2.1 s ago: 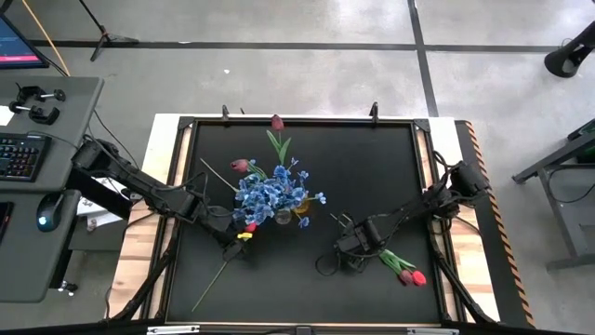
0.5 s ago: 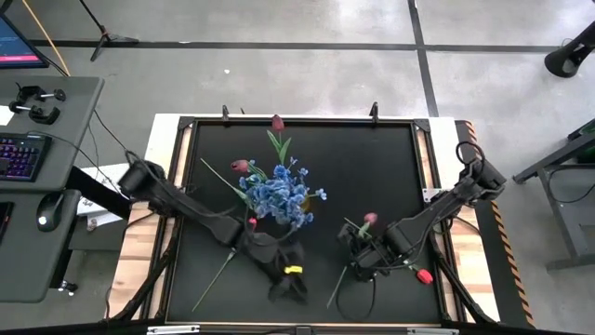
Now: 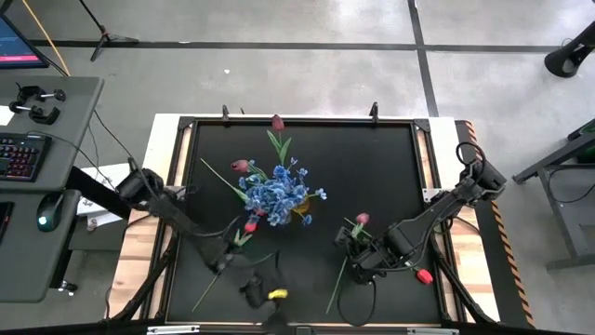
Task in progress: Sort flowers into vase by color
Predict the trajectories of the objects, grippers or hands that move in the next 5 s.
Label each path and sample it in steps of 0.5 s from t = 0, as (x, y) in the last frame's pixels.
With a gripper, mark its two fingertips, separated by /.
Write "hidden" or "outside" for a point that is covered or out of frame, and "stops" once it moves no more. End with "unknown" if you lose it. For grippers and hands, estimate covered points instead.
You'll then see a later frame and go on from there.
dusky pink tulip: (348, 260) (335, 273) (327, 278) (322, 273) (322, 271) (324, 272) (326, 267) (328, 254) (328, 244) (330, 245) (358, 222)
left gripper: (285, 326)/(271, 329) (290, 313)/(281, 318) (310, 305)/(305, 312) (314, 297)/(310, 306) (314, 298)/(312, 303) (313, 299)/(312, 302) (313, 296)/(312, 298) (318, 285)/(317, 288) (321, 277)/(320, 280) (324, 278)/(323, 282) (316, 270)/(312, 279)
right gripper: (352, 245)/(351, 248) (338, 257)/(337, 261) (330, 262)/(328, 266) (325, 259)/(323, 262) (327, 256)/(324, 261) (335, 253)/(333, 262) (343, 249)/(342, 263) (335, 244)/(333, 257) (328, 239)/(325, 252) (322, 242)/(322, 245) (351, 228)/(351, 231)

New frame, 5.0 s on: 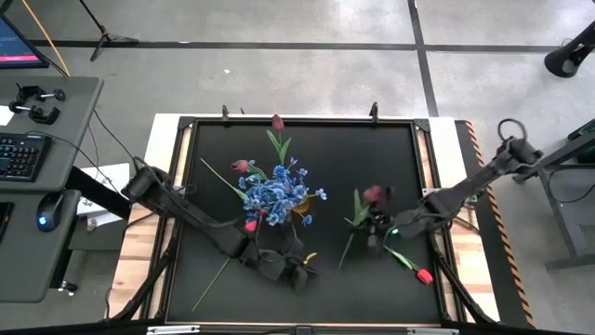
dusky pink tulip: (358, 222) (355, 179) (345, 159) (329, 154) (313, 167) stops
left gripper: (316, 270)/(312, 279) (268, 233)/(267, 245) (244, 210)/(245, 221) (235, 196)/(238, 205) (233, 193)/(237, 202) (233, 193)/(237, 202) (235, 196)/(238, 206) (235, 198)/(239, 207) (232, 194)/(233, 204) (218, 178)/(222, 189) (215, 167)/(219, 176)
right gripper: (351, 228)/(351, 231) (342, 183)/(342, 186) (330, 163)/(330, 165) (316, 159)/(316, 162) (305, 172)/(305, 175) (304, 175)/(305, 179) (341, 179)/(345, 188) (370, 208)/(377, 219) (375, 221)/(381, 231) (372, 220)/(378, 229) (338, 192)/(336, 202)

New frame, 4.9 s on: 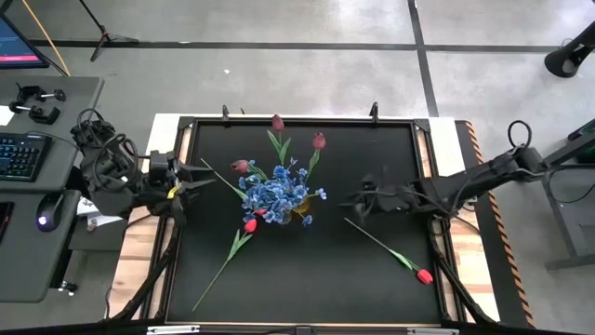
dusky pink tulip: (310, 167) (310, 167) (310, 167) (310, 167) (313, 162) (322, 141) (314, 143) (303, 153) (302, 167) (302, 172) (302, 172)
left gripper: (214, 169)/(218, 180) (219, 157)/(223, 163) (234, 158)/(238, 163) (248, 159)/(252, 163) (249, 159)/(253, 163) (249, 159)/(253, 163) (249, 159)/(253, 163) (249, 159)/(253, 163) (247, 157)/(252, 162) (235, 149)/(241, 153) (234, 140)/(241, 147)
right gripper: (342, 195)/(338, 206) (321, 179)/(324, 189) (314, 176)/(317, 186) (308, 172)/(310, 183) (311, 169)/(312, 173) (312, 152)/(312, 155) (305, 155)/(305, 157) (295, 163)/(296, 166) (300, 161)/(302, 170) (313, 147)/(314, 167) (329, 172)/(340, 182)

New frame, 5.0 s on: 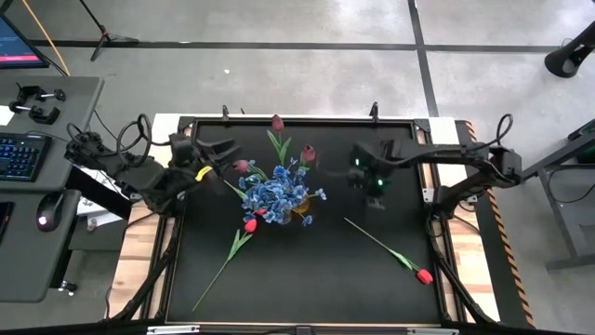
red tulip: (392, 253) (392, 253) (392, 253) (392, 253) (392, 253) (402, 242) (409, 233) (409, 233) (401, 233) (383, 238) (373, 241)
left gripper: (234, 140)/(241, 147) (231, 154)/(238, 165) (231, 155)/(237, 167) (231, 153)/(236, 166) (232, 152)/(236, 165) (233, 149)/(236, 161) (234, 145)/(236, 157) (234, 143)/(236, 155) (236, 147)/(237, 160) (237, 150)/(238, 163) (239, 154)/(241, 166)
right gripper: (329, 172)/(340, 182) (352, 227)/(359, 241) (366, 243)/(369, 255) (379, 249)/(378, 259) (392, 255)/(387, 263) (388, 240)/(382, 249) (384, 225)/(378, 234) (384, 205)/(379, 216) (378, 202)/(376, 209) (364, 228)/(364, 232) (364, 244)/(363, 248)

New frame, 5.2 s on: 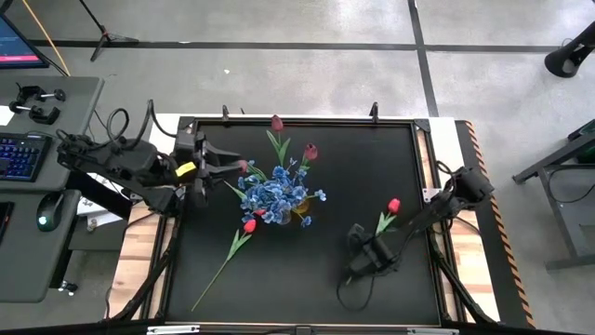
red tulip: (372, 240) (371, 244) (371, 244) (371, 244) (371, 243) (371, 242) (369, 221) (366, 186) (358, 156) (334, 149) (323, 150)
left gripper: (242, 155)/(244, 167) (244, 157)/(246, 167) (246, 153)/(247, 164) (246, 152)/(246, 164) (234, 155)/(233, 166) (229, 158)/(229, 168) (237, 161)/(237, 171) (247, 165)/(245, 177) (252, 169)/(247, 181) (238, 168)/(227, 182) (232, 156)/(221, 170)
right gripper: (367, 245)/(365, 248) (374, 238)/(370, 245) (376, 236)/(369, 245) (376, 234)/(367, 245) (374, 234)/(366, 244) (372, 238)/(367, 243) (368, 221)/(366, 224) (363, 190)/(361, 193) (353, 164)/(353, 167) (330, 157)/(330, 160) (320, 154)/(319, 157)

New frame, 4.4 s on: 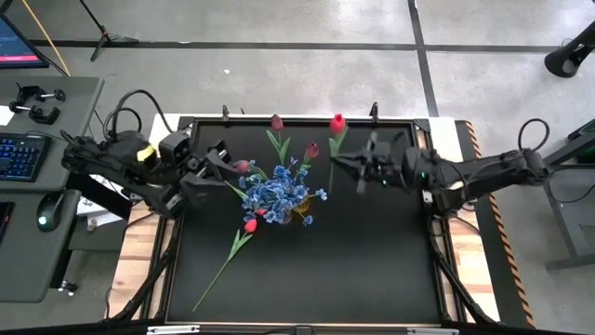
red tulip: (336, 149) (325, 149) (316, 155) (312, 167) (316, 174) stops
left gripper: (240, 170)/(229, 184) (233, 159)/(222, 173) (229, 152)/(219, 166) (227, 150)/(218, 163) (220, 150)/(214, 163) (214, 187)/(208, 198) (221, 224)/(214, 233) (235, 248)/(226, 256) (237, 256)/(229, 265) (236, 259)/(231, 267) (236, 261)/(231, 268)
right gripper: (332, 157)/(332, 160) (322, 155)/(321, 158) (313, 158)/(313, 161) (315, 165)/(313, 172) (328, 169)/(323, 184) (337, 192)/(334, 204) (344, 208)/(342, 218) (345, 212)/(342, 223) (345, 213)/(342, 225) (346, 211)/(342, 224) (347, 207)/(342, 219)

